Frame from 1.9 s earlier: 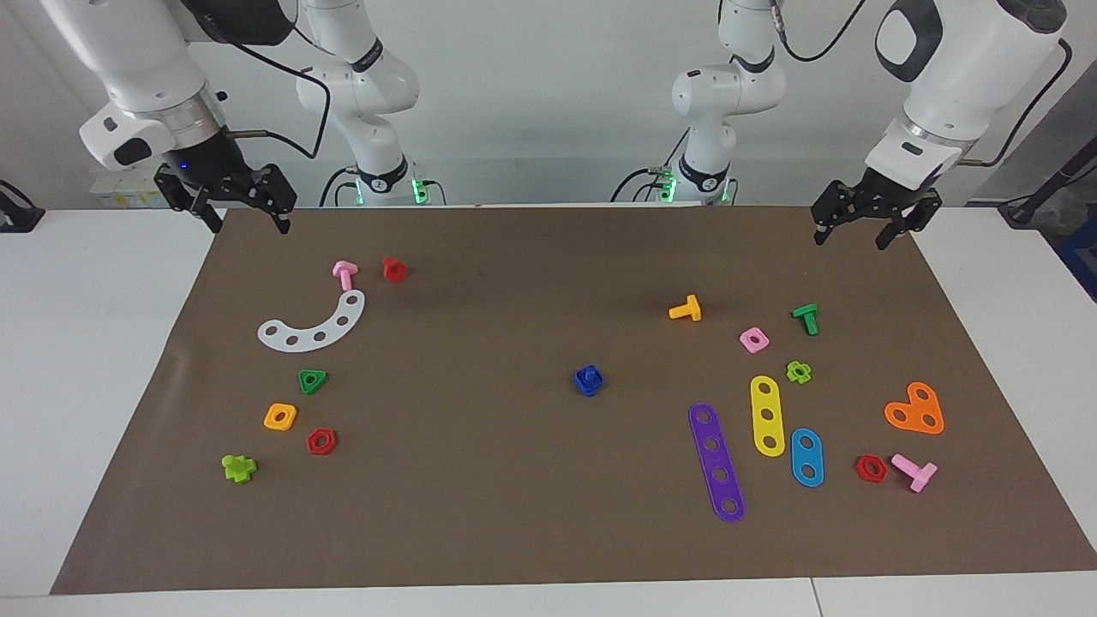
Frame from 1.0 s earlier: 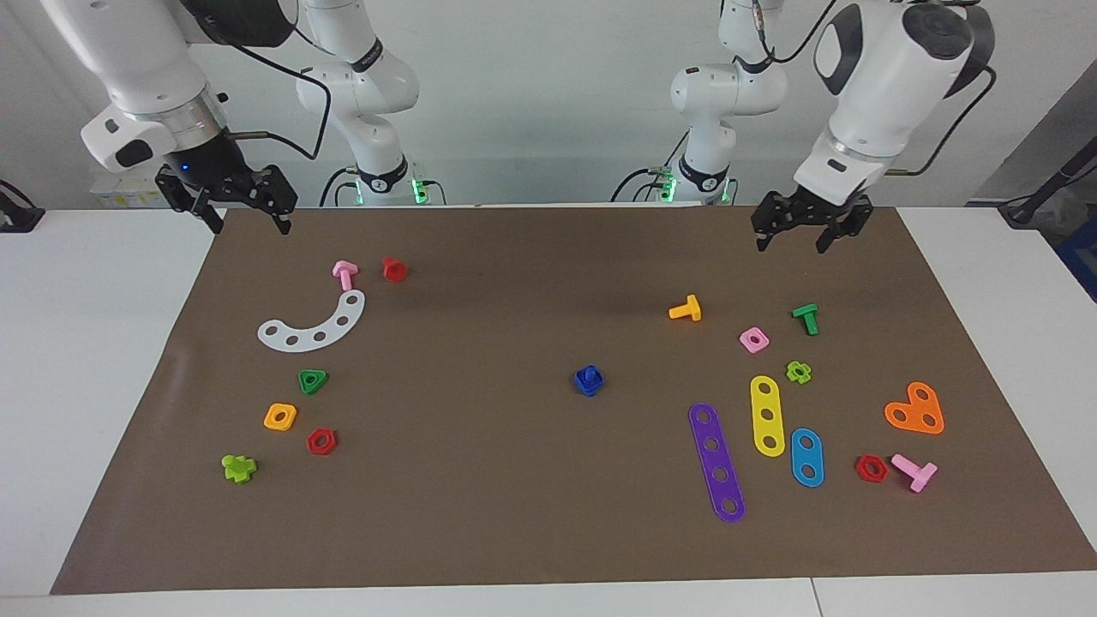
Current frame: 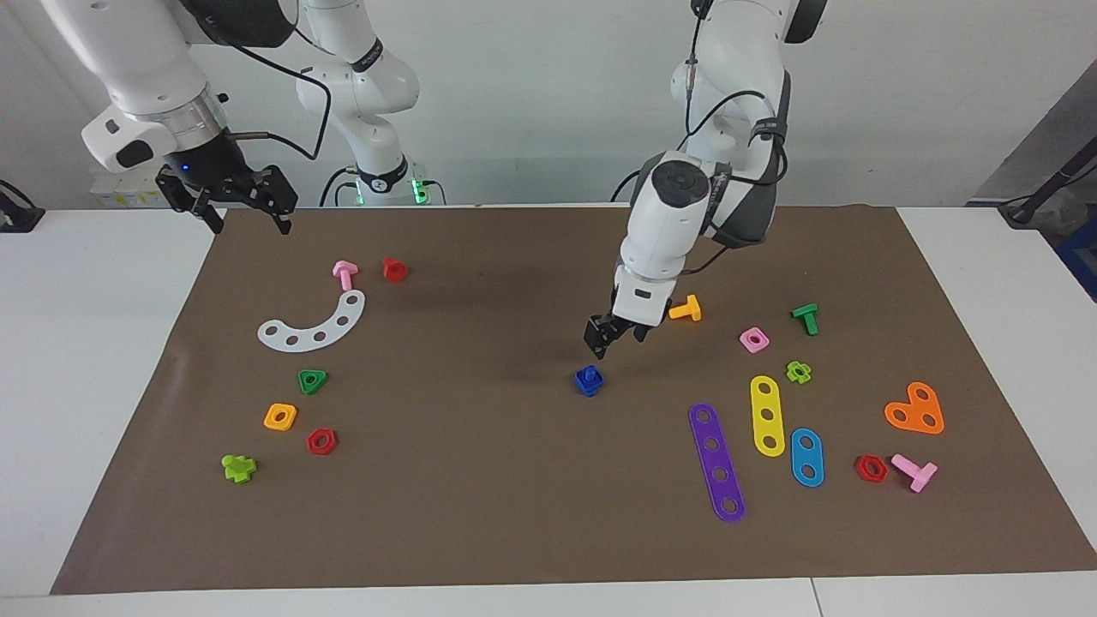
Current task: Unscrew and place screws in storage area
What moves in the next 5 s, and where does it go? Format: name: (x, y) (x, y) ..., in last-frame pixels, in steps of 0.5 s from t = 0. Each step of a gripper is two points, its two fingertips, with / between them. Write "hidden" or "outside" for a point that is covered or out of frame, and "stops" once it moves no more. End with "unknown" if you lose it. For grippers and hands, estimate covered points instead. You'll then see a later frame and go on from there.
blue square nut: (588, 375) (588, 375) (588, 375) (588, 375) (588, 375) (588, 375) (588, 375) (589, 374) (593, 369) (656, 369) (712, 372)
robot's left gripper: (600, 356)/(636, 340) (584, 388)/(615, 375) (576, 388)/(604, 376) (577, 384)/(602, 374) (577, 385)/(601, 375) (577, 385)/(601, 376) (579, 385)/(600, 377) (580, 385)/(600, 377) (584, 376)/(605, 367) (645, 381)/(668, 373) (714, 370)/(737, 367)
robot's right gripper: (219, 228)/(283, 230) (215, 233)/(279, 234) (216, 233)/(279, 234) (216, 233)/(280, 235) (216, 233)/(280, 235) (217, 234)/(281, 235) (217, 234)/(281, 235) (216, 233)/(280, 235) (215, 233)/(279, 235) (220, 234)/(283, 235) (386, 300)/(445, 304)

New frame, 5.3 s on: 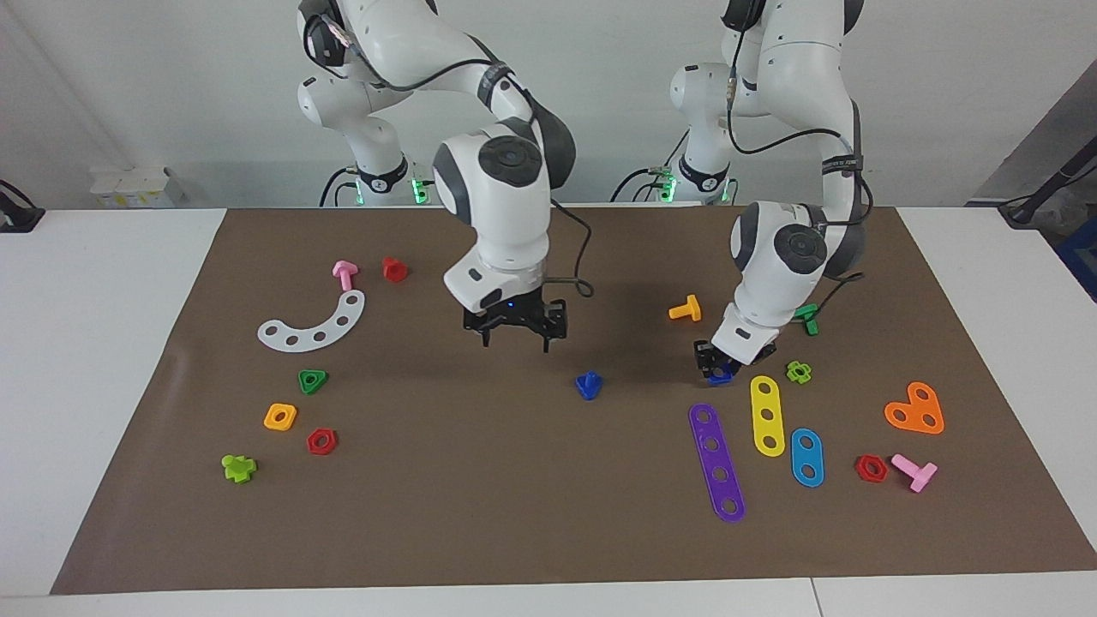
blue screw: (588, 386) (588, 386) (588, 386) (588, 386) (581, 383) (473, 374) (402, 378) (352, 386) (353, 391) stops
robot's left gripper: (708, 373)/(731, 371) (700, 366)/(745, 362) (768, 336)/(817, 337) (810, 288)/(863, 289) (821, 234)/(878, 234) (820, 232)/(877, 232) stops
robot's right gripper: (489, 343)/(543, 349) (558, 383)/(607, 389) (577, 384)/(604, 387) (577, 385)/(600, 386) (583, 381)/(593, 382) (467, 375)/(478, 376) (366, 383)/(376, 383) (343, 383)/(353, 383) (344, 388)/(355, 388) (308, 366)/(358, 368) (251, 278)/(309, 283)

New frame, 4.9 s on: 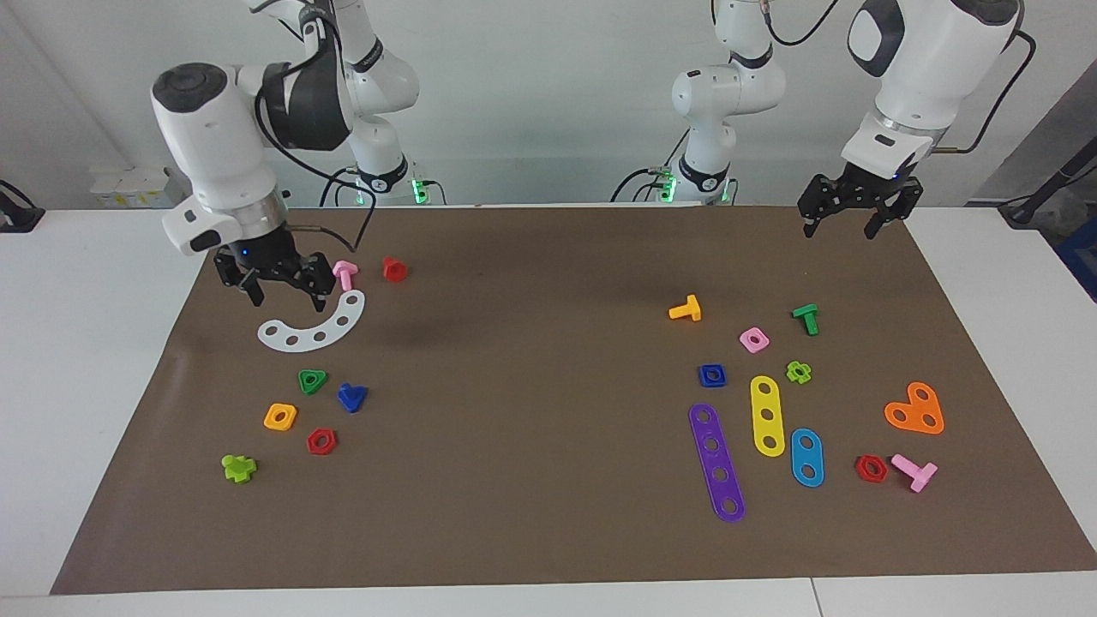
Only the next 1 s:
robot's right gripper: (260, 302)/(318, 307) (206, 209)/(268, 215) (213, 209)/(276, 214)

